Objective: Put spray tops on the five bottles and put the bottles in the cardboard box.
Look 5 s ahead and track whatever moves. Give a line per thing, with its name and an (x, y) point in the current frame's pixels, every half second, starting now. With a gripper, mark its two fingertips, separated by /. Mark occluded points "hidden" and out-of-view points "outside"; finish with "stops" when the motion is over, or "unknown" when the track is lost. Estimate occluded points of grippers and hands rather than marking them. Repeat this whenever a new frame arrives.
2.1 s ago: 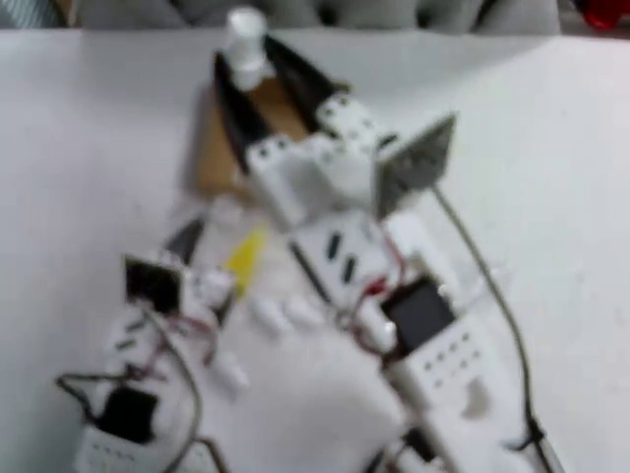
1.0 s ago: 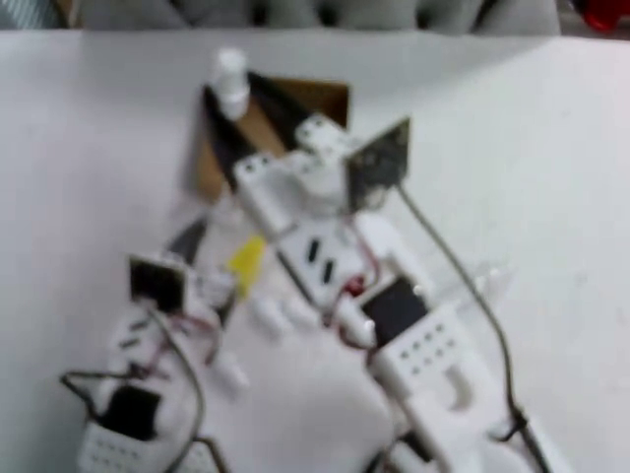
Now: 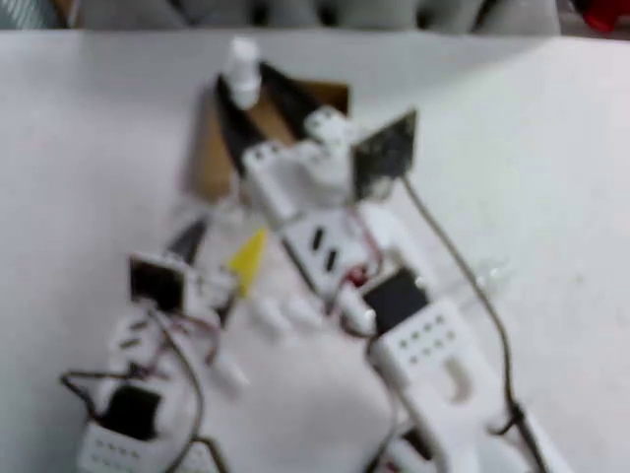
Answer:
white spray top: (243, 74) (233, 104) (236, 151) (249, 187) (234, 186) (229, 195) (236, 197) (241, 198) (237, 195) (233, 192) (229, 191)
right gripper: (219, 75)/(260, 62) (211, 107)/(249, 94) (214, 155)/(252, 139) (225, 189)/(266, 176) (214, 189)/(252, 178) (208, 197)/(244, 185) (216, 197)/(255, 185) (224, 195)/(264, 185) (238, 191)/(262, 185) (259, 186)/(271, 183) (308, 179)/(319, 176)

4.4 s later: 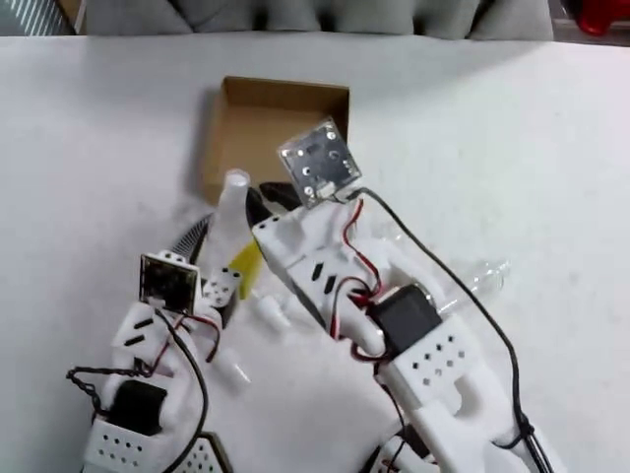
white spray top: (233, 192) (229, 191) (225, 190) (223, 190) stops
clear plastic bottle: (219, 244) (215, 242) (211, 239) stops
cardboard box: (277, 144) (277, 144) (277, 144) (277, 144) (277, 144) (277, 144) (279, 146) (290, 155) (289, 166) (289, 172) (289, 175)
white spray top: (271, 313) (271, 313) (271, 313) (271, 313) (271, 313) (271, 313) (271, 313) (270, 314) (264, 319) (257, 328) (253, 333)
left gripper: (214, 214)/(265, 233) (206, 211)/(259, 226) (198, 208)/(253, 219) (197, 206)/(251, 216) (196, 205)/(250, 213) stops
right gripper: (249, 187)/(261, 184) (298, 180)/(310, 177) (346, 173)/(358, 170) (346, 169)/(358, 166) (345, 164)/(357, 162) (345, 160)/(356, 158) (346, 163)/(357, 161) (349, 176)/(360, 171) (348, 186)/(359, 181) (348, 191)/(359, 186) (353, 187)/(364, 182)

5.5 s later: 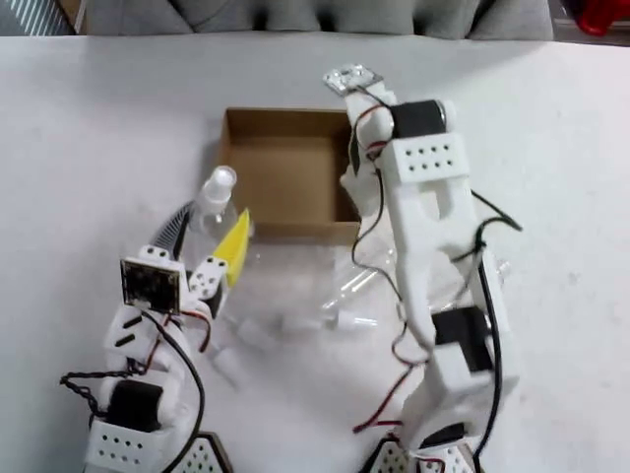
white spray top: (218, 188) (208, 184) (202, 148) (199, 144) (196, 141) (192, 154) (186, 154) (189, 121) (202, 84) (220, 74) (235, 72)
clear plastic bottle: (207, 234) (200, 229) (210, 211) (216, 210) (223, 208) (227, 206) (217, 195) (209, 164) (212, 129) (226, 119) (239, 114)
left gripper: (193, 201)/(247, 208) (186, 190)/(242, 197) (189, 174)/(244, 173) (191, 176)/(245, 173) (193, 178)/(246, 173) (194, 179)/(246, 174) (180, 166)/(239, 161) (179, 133)/(239, 131) (192, 99)/(247, 99) (205, 92)/(258, 92) (218, 90)/(268, 91)
right gripper: (359, 200)/(371, 195) (366, 240)/(378, 235) (326, 287)/(338, 277) (276, 284)/(292, 269) (226, 282)/(245, 261) (226, 267)/(239, 250) (276, 267)/(286, 257) (362, 285)/(378, 279) (419, 303)/(438, 298) (418, 308)/(435, 301) (417, 312)/(432, 303)

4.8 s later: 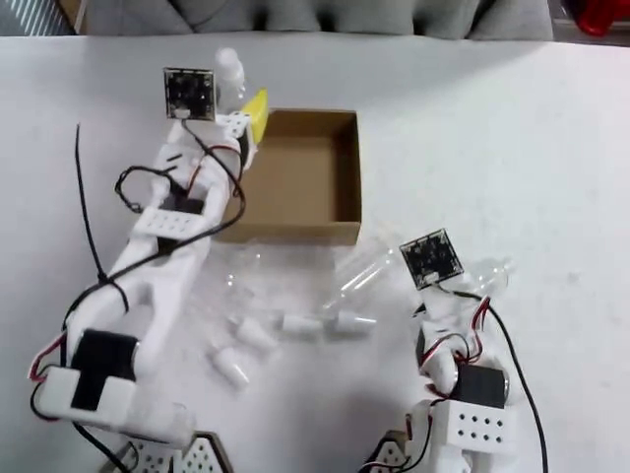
white spray top: (229, 69) (241, 75) (249, 90) (249, 92) (250, 94) (252, 95) (251, 87) (251, 82) (247, 93) (245, 100) (246, 98)
clear plastic bottle: (234, 113) (245, 115) (251, 125) (251, 128) (252, 129) (254, 130) (253, 123) (253, 120) (250, 127) stops
left gripper: (213, 88)/(265, 89) (225, 93)/(272, 93) (233, 105)/(277, 106) (234, 107)/(279, 107) (234, 108)/(280, 109) (234, 109)/(283, 113) (231, 105)/(282, 107) (231, 105)/(281, 106) (230, 107)/(284, 111) (227, 108)/(286, 113) (223, 108)/(286, 115)

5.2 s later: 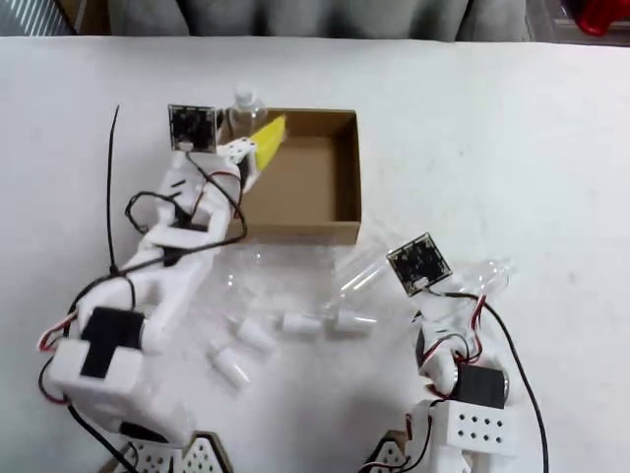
clear plastic bottle: (195, 258) (195, 258) (195, 258) (195, 258) (195, 258) (195, 258) (195, 258) (195, 258) (178, 252) (163, 247) (159, 246)
left gripper: (222, 108)/(285, 115) (204, 139)/(273, 145) (189, 174)/(262, 183) (160, 224)/(188, 227) (150, 250)/(171, 252) (176, 267)/(194, 273) (241, 279)/(250, 292) (264, 273)/(274, 287) (234, 252)/(248, 265) (203, 239)/(219, 251) (179, 236)/(192, 261)

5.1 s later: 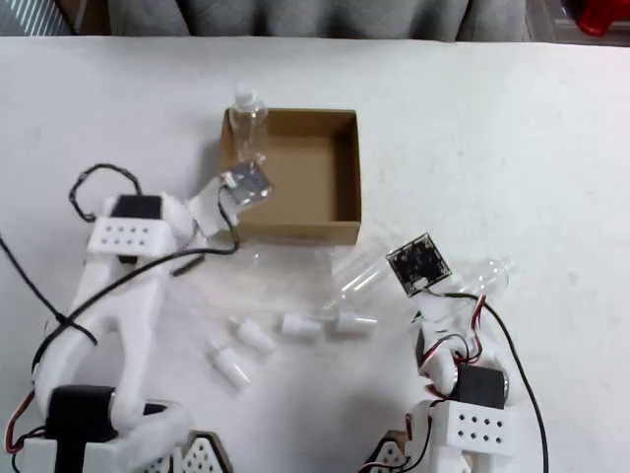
clear plastic bottle: (159, 246) (159, 246) (159, 246) (161, 244) (162, 249) (161, 260) (163, 259) (165, 250) (142, 268) (120, 286) (111, 294)
white spray top: (253, 333) (253, 333) (253, 333) (253, 333) (250, 338) (244, 346) (243, 350) (247, 348) (247, 348) (247, 348) hidden
white spray top: (229, 367) (229, 367) (229, 367) (229, 367) (227, 368) (224, 370) (222, 371) (222, 372) (221, 374) stops
left gripper: (174, 236)/(187, 264) (178, 226)/(186, 275) (181, 214)/(185, 268) (188, 212)/(190, 263) (191, 222)/(192, 273) (190, 235)/(189, 288) (186, 235)/(191, 286) (172, 223)/(193, 266) (137, 242)/(171, 267) (103, 260)/(149, 268) (88, 267)/(139, 267)
right gripper: (414, 315)/(429, 306) (414, 315)/(429, 306) (414, 317)/(429, 307) (413, 317)/(428, 307) (413, 317)/(428, 307) (413, 317)/(428, 307) (413, 317)/(428, 307) (411, 318)/(425, 308) (398, 320)/(412, 310) (386, 322)/(398, 312) (315, 357)/(323, 344)

